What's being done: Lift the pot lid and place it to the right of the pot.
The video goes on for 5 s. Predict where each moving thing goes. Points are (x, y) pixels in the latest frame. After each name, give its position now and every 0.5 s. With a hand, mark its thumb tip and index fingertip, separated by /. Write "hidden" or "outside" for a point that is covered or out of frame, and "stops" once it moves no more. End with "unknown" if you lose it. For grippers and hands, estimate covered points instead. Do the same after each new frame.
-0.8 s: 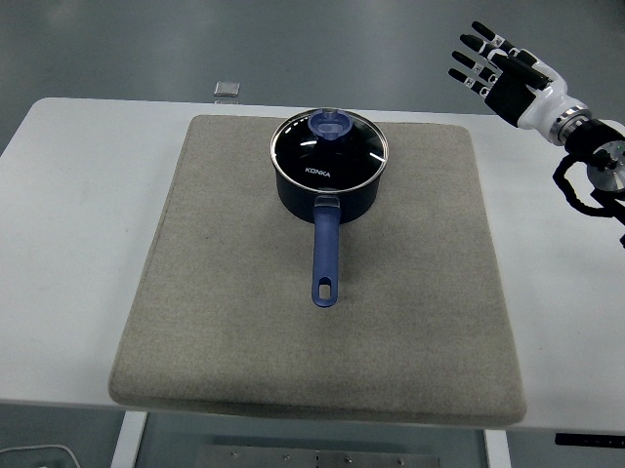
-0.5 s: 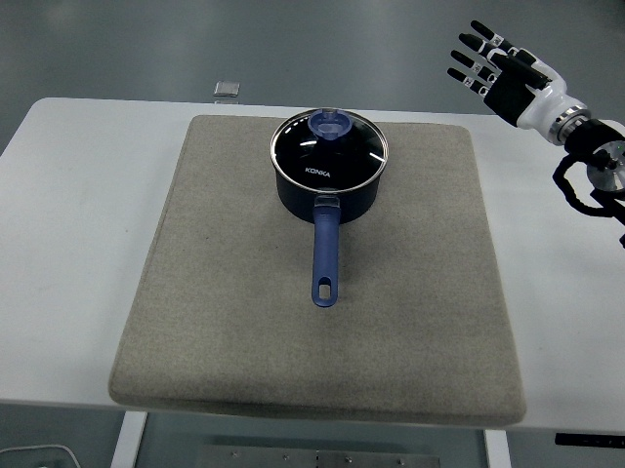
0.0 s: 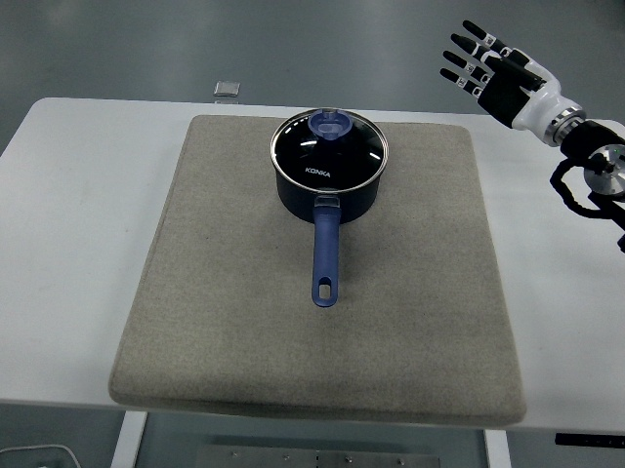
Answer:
glass lid with blue knob: (329, 150) (329, 150) (329, 150) (329, 150) (329, 150) (329, 150) (329, 150) (329, 150) (330, 151) (329, 150) (331, 136)
black and white robot hand: (486, 60)/(465, 23) (468, 61)/(446, 20) (388, 59)/(399, 15) (367, 86)/(363, 26) (351, 124)/(323, 66) (348, 148)/(307, 101) (343, 149)/(303, 101) (340, 148)/(303, 108) (339, 149)/(306, 115) (339, 147)/(308, 114) (342, 132)/(310, 101)

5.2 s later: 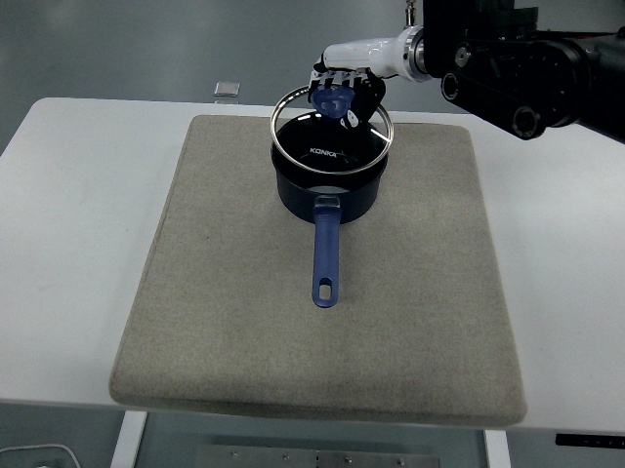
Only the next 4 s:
glass lid with blue knob: (332, 130) (409, 111) (447, 135) (445, 171) (436, 191) stops
black and white robot hand: (344, 125)/(311, 95) (416, 106)/(390, 77) (455, 131)/(430, 102) (451, 169)/(429, 140) (445, 188)/(417, 148) (410, 159)/(385, 103) (397, 105)/(396, 52) (425, 65)/(428, 31) (449, 76)/(425, 45)

